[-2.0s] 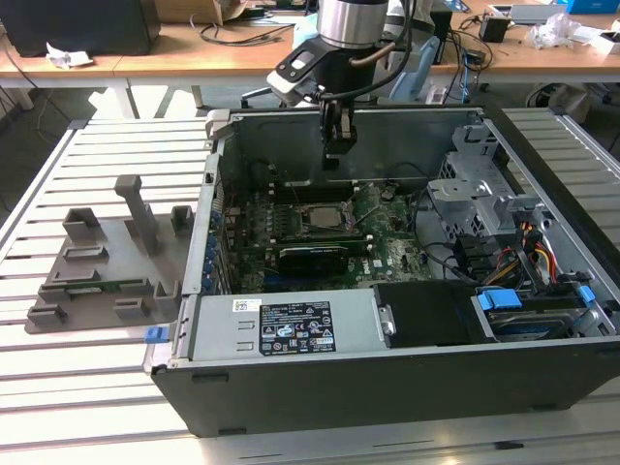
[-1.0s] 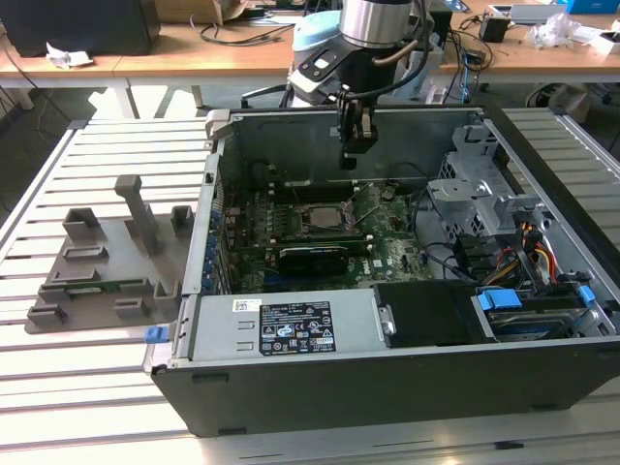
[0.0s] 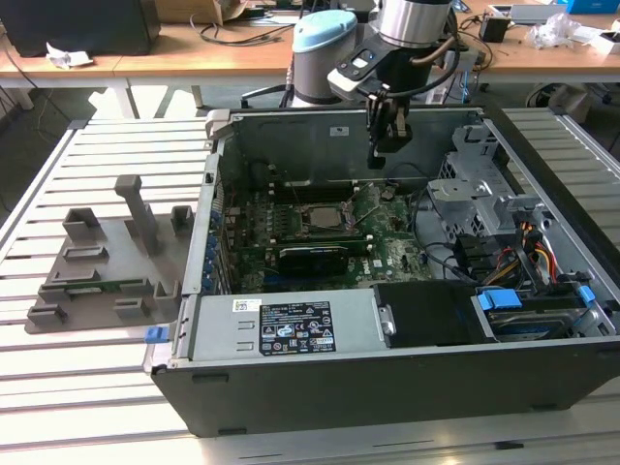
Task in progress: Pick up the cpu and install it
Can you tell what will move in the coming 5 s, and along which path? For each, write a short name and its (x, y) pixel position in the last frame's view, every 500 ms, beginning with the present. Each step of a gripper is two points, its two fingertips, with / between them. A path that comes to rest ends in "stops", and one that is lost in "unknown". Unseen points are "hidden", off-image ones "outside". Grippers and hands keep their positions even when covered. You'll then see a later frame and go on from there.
gripper: (380, 169)/(380, 169) (386, 171)/(386, 171) (391, 178)/(391, 178) (394, 183)/(394, 183) (396, 187)/(396, 186) (395, 193)/(395, 193) (392, 197)/(392, 197) (387, 197)/(387, 197) (383, 197)/(382, 197) stops

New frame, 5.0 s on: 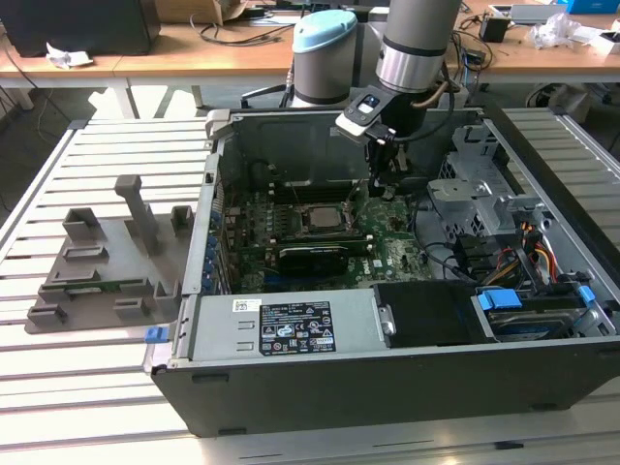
metal CPU socket cover: (357, 201) (356, 201) (355, 201) (355, 201) (352, 201) (350, 201) (346, 201) (341, 202) (336, 204) (326, 214) (325, 216)
gripper: (378, 197)/(378, 197) (376, 197)/(376, 197) (375, 197)/(374, 197) (374, 198)/(374, 197) (372, 198)/(372, 197) (370, 198)/(369, 197) (366, 198)/(366, 197) (363, 198)/(363, 198) (360, 198)/(360, 198) (357, 198)/(357, 198) (353, 199)/(353, 198)

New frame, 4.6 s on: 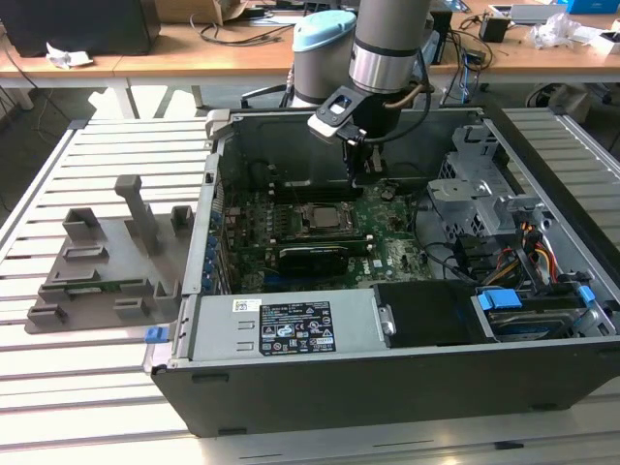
gripper: (357, 198)/(357, 198) (352, 199)/(352, 199) (345, 202)/(345, 201) (341, 202)/(341, 202) (341, 202)/(341, 202) (334, 204)/(334, 204) (329, 210)/(329, 210) (319, 214)/(319, 214) (314, 218)/(314, 218) stops

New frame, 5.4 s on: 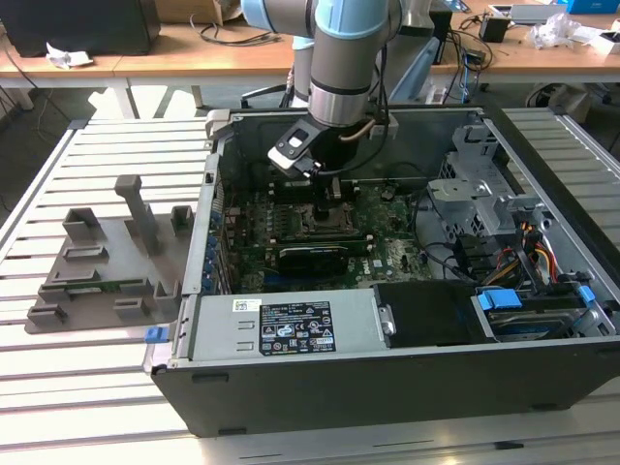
gripper: (325, 219)/(325, 219) (327, 213)/(327, 212) (328, 207)/(328, 206) (328, 200)/(328, 199) (329, 191)/(329, 191) (330, 185)/(329, 184) stops

